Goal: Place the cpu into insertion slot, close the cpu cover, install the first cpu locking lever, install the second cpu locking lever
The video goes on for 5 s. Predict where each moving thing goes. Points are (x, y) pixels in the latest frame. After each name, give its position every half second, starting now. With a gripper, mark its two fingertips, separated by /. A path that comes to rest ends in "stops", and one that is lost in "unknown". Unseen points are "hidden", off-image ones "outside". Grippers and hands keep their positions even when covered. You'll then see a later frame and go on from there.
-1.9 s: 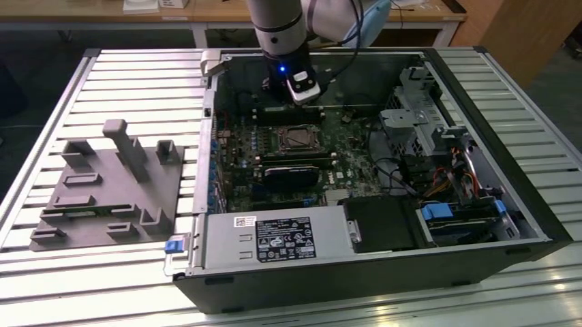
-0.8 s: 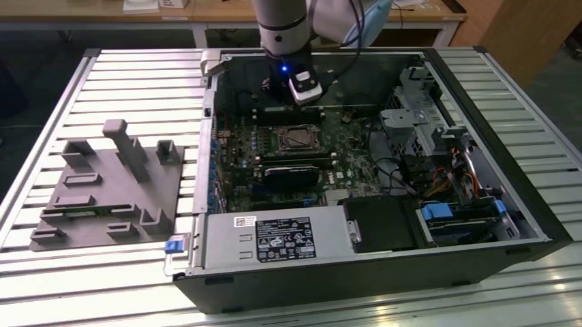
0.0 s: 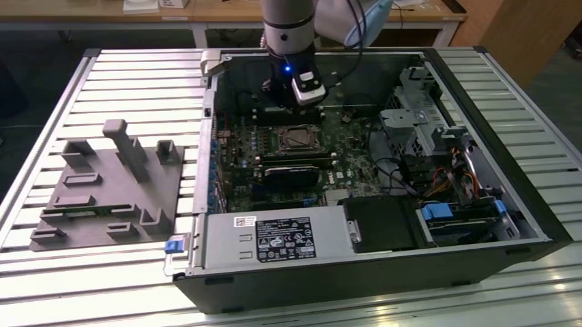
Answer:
gripper: (299, 124)/(298, 124) (298, 126)/(298, 126) (297, 129)/(297, 129) (297, 131)/(297, 131) (298, 135)/(297, 135) (298, 136)/(298, 136) (299, 136)/(298, 136) (301, 136)/(300, 136) (301, 136)/(301, 136) (301, 134)/(301, 134) (302, 130)/(302, 130)

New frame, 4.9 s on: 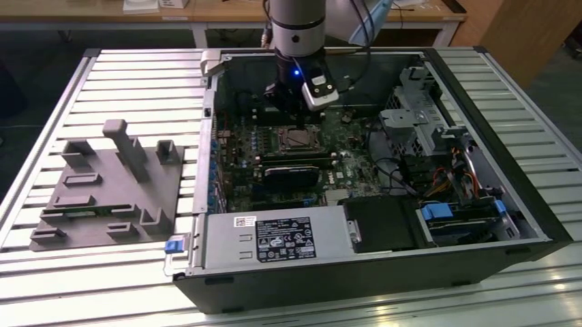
gripper: (302, 131)/(302, 131) (302, 129)/(302, 129) (302, 129)/(302, 129) (302, 130)/(302, 130) (303, 131)/(302, 131) (303, 134)/(303, 134) (304, 137)/(304, 137) (305, 140)/(304, 140) (305, 142)/(304, 142) stops

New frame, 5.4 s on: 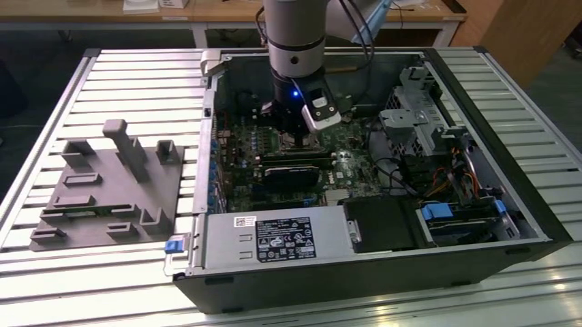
gripper: (300, 148)/(300, 148) (297, 152)/(297, 152) (293, 153)/(293, 153) (292, 155)/(292, 155) (291, 156)/(291, 156) (290, 155)/(289, 155) (287, 154)/(287, 154) (285, 155)/(285, 155) (283, 155)/(283, 155) stops

